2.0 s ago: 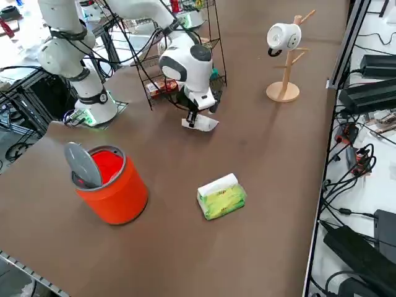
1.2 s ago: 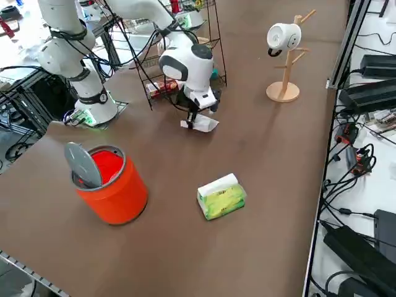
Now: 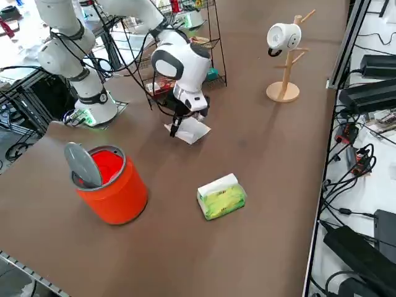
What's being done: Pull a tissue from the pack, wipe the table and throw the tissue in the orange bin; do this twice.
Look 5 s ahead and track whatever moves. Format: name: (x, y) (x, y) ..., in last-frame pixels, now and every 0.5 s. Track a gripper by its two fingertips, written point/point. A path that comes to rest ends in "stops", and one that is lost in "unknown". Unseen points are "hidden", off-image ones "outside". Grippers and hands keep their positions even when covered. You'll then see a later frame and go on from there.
white tissue: (189, 129) (190, 128) (191, 127) (192, 129) (192, 129) (192, 129) (192, 131) (194, 129) (196, 127) (196, 122) (195, 114)
gripper: (173, 134)/(173, 134) (174, 131)/(175, 131) (187, 124)/(187, 123) (191, 127)/(191, 126) (191, 127)/(191, 127) (190, 129)/(190, 129) (188, 133)/(188, 132) (191, 131)/(191, 130) (198, 125)/(198, 124) (199, 117)/(199, 116) (196, 100)/(196, 100)

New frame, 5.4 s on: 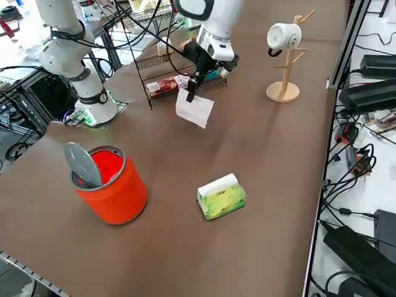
white tissue: (194, 108) (176, 104) (150, 112) (120, 124) (103, 135) (103, 144) (103, 153) hidden hidden hidden hidden
gripper: (190, 99)/(190, 99) (173, 91)/(173, 91) (146, 94)/(146, 94) (113, 113)/(113, 112) (81, 122)/(82, 122) (80, 127)/(81, 126) (95, 135)/(95, 134) (95, 144)/(101, 131) (93, 146)/(104, 122) (119, 122)/(127, 97) (144, 97)/(153, 71)

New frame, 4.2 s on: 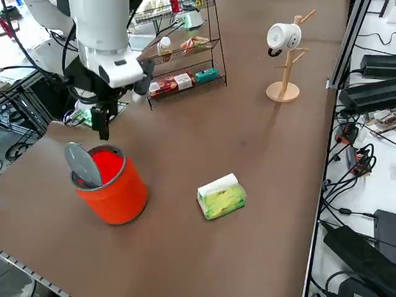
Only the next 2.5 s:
gripper: (104, 138)/(114, 114) (132, 109)/(139, 83) (159, 84)/(169, 60) (174, 64)/(187, 43) (184, 46)/(199, 29) (185, 36)/(199, 22)

